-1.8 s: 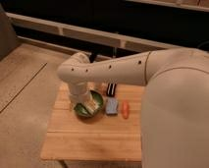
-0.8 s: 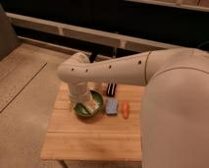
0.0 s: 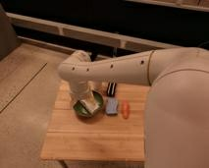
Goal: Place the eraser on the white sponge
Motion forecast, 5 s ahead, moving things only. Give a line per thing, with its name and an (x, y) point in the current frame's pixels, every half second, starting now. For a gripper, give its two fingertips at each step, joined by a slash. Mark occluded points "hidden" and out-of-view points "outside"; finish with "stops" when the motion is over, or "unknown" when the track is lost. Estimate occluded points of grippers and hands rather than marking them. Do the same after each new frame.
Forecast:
robot's right gripper: (73, 108)/(94, 106) (88, 80)/(109, 79) (89, 80)/(110, 78) (110, 71)/(130, 71) (120, 70)/(137, 74) (119, 71)/(136, 75) (122, 68)/(139, 72) (114, 72)/(130, 75) (114, 75)/(129, 78) (115, 76)/(130, 80) (113, 79)/(127, 83)

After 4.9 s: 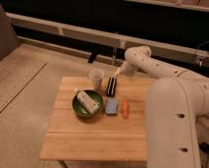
black eraser with white stripes: (112, 87) (112, 87) (112, 87) (112, 87) (112, 87) (114, 83) (116, 80) (115, 86) (115, 93) (115, 97) (116, 100)
robot's right gripper: (114, 78)/(129, 81) (108, 86)/(123, 88) (108, 87)/(122, 88) (103, 88)/(117, 89) (107, 90)/(114, 90) (113, 86)/(114, 86) (116, 82)/(117, 82) (113, 91)/(114, 91) (114, 98)/(115, 98) (114, 98)/(115, 98) (115, 100)/(116, 100)

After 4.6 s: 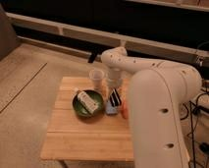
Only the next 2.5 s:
black eraser with white stripes: (115, 97) (117, 101) (117, 104) (115, 106) (113, 108) (112, 109)
robot's right gripper: (114, 98)/(115, 98) (116, 101)/(117, 101) (117, 104)/(118, 104) (110, 105)/(117, 103) (103, 109)/(119, 103) (104, 109)/(120, 104)

